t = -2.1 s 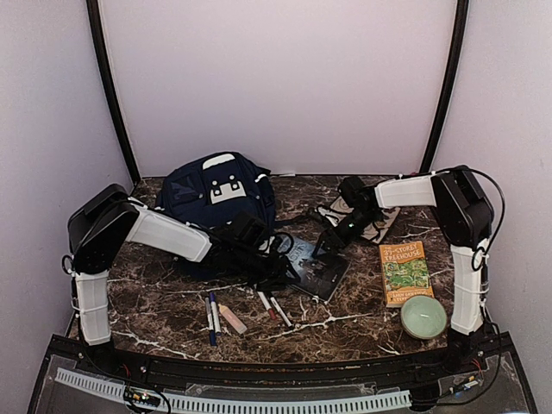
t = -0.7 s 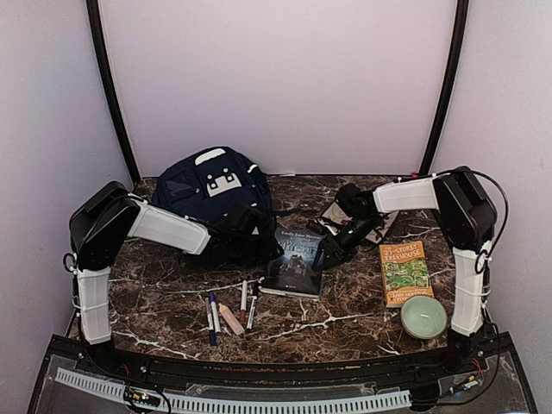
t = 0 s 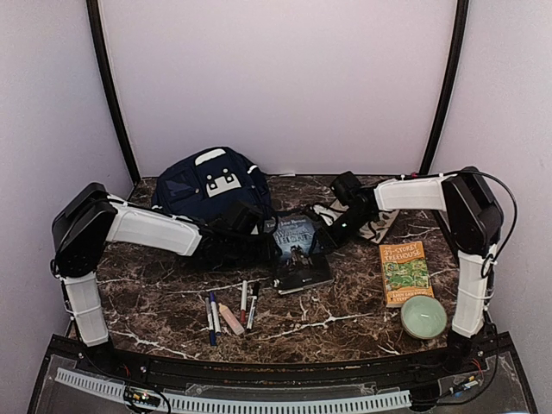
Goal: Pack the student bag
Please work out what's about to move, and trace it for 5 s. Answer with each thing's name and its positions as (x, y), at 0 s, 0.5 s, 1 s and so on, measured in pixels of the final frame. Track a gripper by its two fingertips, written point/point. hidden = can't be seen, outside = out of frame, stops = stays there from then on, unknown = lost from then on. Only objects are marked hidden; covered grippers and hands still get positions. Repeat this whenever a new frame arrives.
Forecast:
dark blue Wuthering Heights book: (299, 250) (281, 243) (281, 244) (286, 246) (288, 244) (280, 230) (277, 206) (274, 187) (276, 186) (278, 188) (282, 191)
left gripper: (281, 253)/(273, 263) (282, 263)/(274, 272) (277, 256)/(271, 268) (280, 255)/(274, 267) (278, 247)/(272, 258) (268, 228)/(265, 235) (264, 203)/(262, 208) (259, 185)/(258, 190) (260, 184)/(258, 188) (261, 186)/(260, 190) (264, 190)/(263, 193)
right gripper: (311, 252)/(327, 249) (280, 219)/(291, 227) (278, 221)/(290, 229) (287, 241)/(301, 242) (302, 237)/(317, 239) (318, 207)/(333, 211) (313, 195)/(324, 201) (302, 207)/(312, 211) (300, 206)/(307, 210) (302, 201)/(306, 205) (301, 201)/(305, 205)

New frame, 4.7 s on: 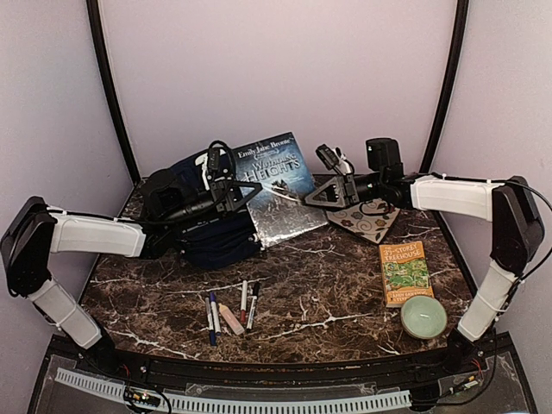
dark blue Wuthering Heights book: (279, 188) (284, 194) (301, 205) (317, 218) (319, 220) (321, 219) (321, 220) (319, 221) (301, 235) (279, 245) (260, 240)
left gripper: (263, 187)/(261, 191) (265, 192)/(264, 195) (245, 202)/(241, 210) (228, 218)/(220, 229) (242, 224)/(232, 235) (258, 226)/(245, 238) (260, 229)/(250, 238) (254, 212)/(247, 219) (246, 204)/(241, 211) (241, 202)/(236, 208) (241, 200)/(236, 206)
right gripper: (302, 200)/(306, 204) (300, 203)/(305, 206) (316, 212)/(320, 215) (331, 224)/(335, 228) (333, 227)/(338, 230) (334, 227)/(339, 230) (335, 228)/(339, 232) (333, 227)/(337, 231) (316, 238)/(320, 241) (294, 244)/(298, 247) (273, 237)/(277, 241)

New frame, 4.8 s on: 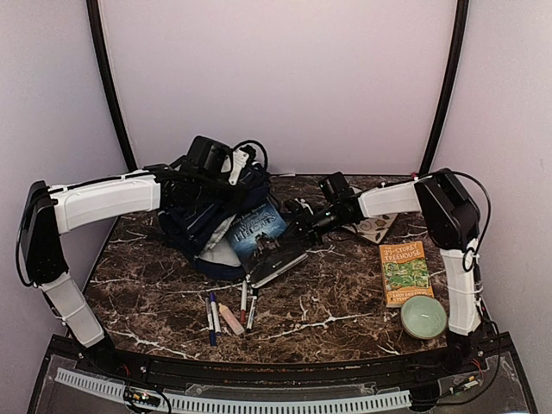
dark blue Wuthering Heights book: (264, 241) (250, 237) (241, 234) (240, 235) (241, 236) (241, 236) (241, 236) (234, 233) (227, 227) stops
left gripper: (241, 199)/(236, 205) (241, 200)/(236, 206) (241, 202)/(236, 208) (239, 203)/(234, 209) (238, 203)/(233, 209) (238, 203)/(233, 209) (238, 203)/(233, 209) (238, 203)/(233, 209) (238, 203)/(233, 209) (238, 207)/(233, 213) (241, 219)/(236, 225)
right gripper: (278, 239)/(282, 242) (262, 233)/(267, 237) (252, 229)/(256, 233) (254, 225)/(262, 232) (269, 220)/(277, 231) (279, 231)/(286, 240) (281, 251)/(290, 257) (264, 249)/(272, 254) (251, 236)/(259, 242) (283, 235)/(292, 241) (361, 215)/(370, 222)

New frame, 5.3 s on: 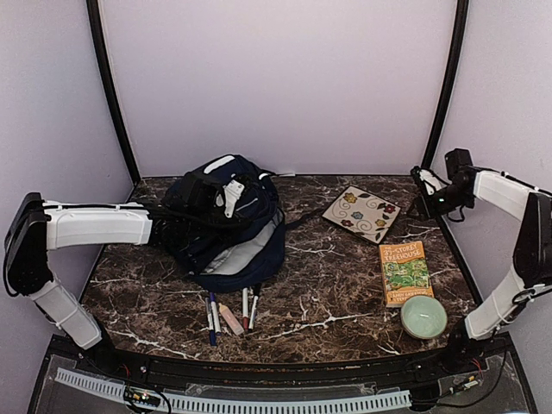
orange Treehouse book: (405, 273) (405, 273) (405, 274) (397, 281) (387, 281) (386, 281) (386, 281) (364, 287) (349, 285) (349, 280) (333, 271)
left gripper: (248, 227)/(242, 233) (256, 234)/(251, 240) (256, 234)/(251, 240) (257, 234)/(252, 240) (257, 234)/(252, 240) (257, 236)/(246, 248) (255, 236)/(244, 250) (273, 251)/(261, 265) (309, 293)/(287, 302) (323, 298)/(301, 306) (304, 263)/(293, 277)
right gripper: (406, 212)/(416, 218) (421, 246)/(428, 247) (417, 248)/(424, 250) (403, 252)/(410, 253) (378, 241)/(386, 243) (383, 244)/(390, 245) (398, 269)/(404, 268) (372, 272)/(380, 270) (357, 262)/(367, 259) (358, 269)/(371, 264) (349, 272)/(363, 270)

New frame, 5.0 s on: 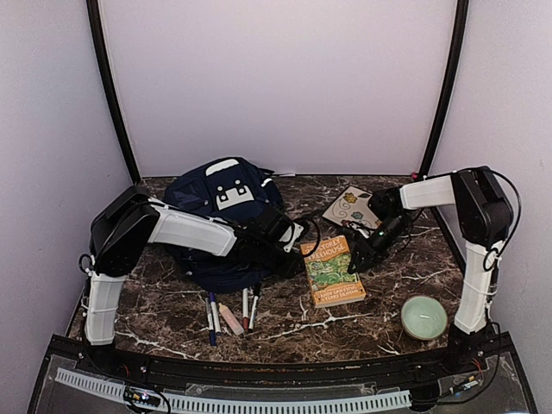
orange Treehouse book: (332, 271) (329, 270) (328, 270) (325, 268) (322, 266) (318, 259) (312, 244) (312, 242) (310, 239) (309, 239) (302, 244)
left gripper: (304, 261)/(292, 276) (307, 263)/(297, 272) (312, 263)/(302, 269) (311, 260)/(302, 266) (308, 258)/(301, 264) (304, 251)/(298, 256) (297, 237)/(292, 241) (296, 235)/(291, 239) (294, 231)/(290, 235) (294, 227)/(290, 231) (291, 225)/(288, 229)
right gripper: (348, 272)/(362, 270) (346, 271)/(360, 271) (344, 270)/(358, 272) (347, 269)/(359, 271) (350, 267)/(361, 269) (354, 251)/(366, 255) (350, 212)/(367, 218) (336, 214)/(348, 218) (330, 220)/(340, 224) (325, 224)/(334, 226) (315, 227)/(325, 229)

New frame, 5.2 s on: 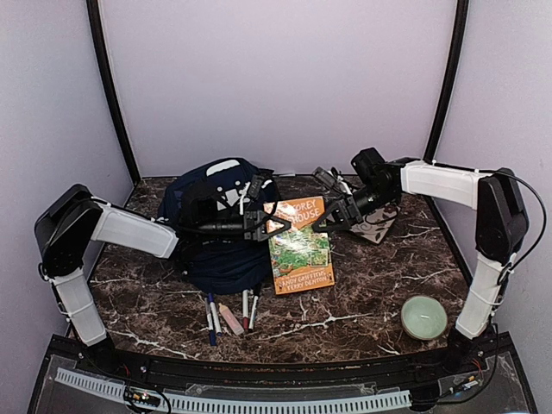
orange Treehouse book: (299, 246) (286, 219) (285, 221) (327, 212) (334, 220) (334, 221) (331, 221) (311, 232) (290, 242) (272, 244) (246, 231)
left gripper: (291, 225)/(287, 229) (272, 201)/(269, 205) (270, 203)/(267, 207) (254, 224)/(243, 234) (268, 259)/(255, 269) (274, 261)/(262, 270) (275, 259)/(265, 267) (274, 233)/(265, 240) (273, 206)/(265, 213) (262, 191)/(255, 199) (249, 198)/(241, 205)
right gripper: (312, 228)/(322, 230) (310, 239)/(317, 241) (306, 241)/(312, 242) (341, 232)/(347, 235) (347, 240)/(352, 243) (346, 241)/(351, 243) (343, 241)/(348, 243) (324, 247)/(329, 250) (305, 254)/(310, 256) (286, 252)/(291, 255) (255, 238)/(260, 241)

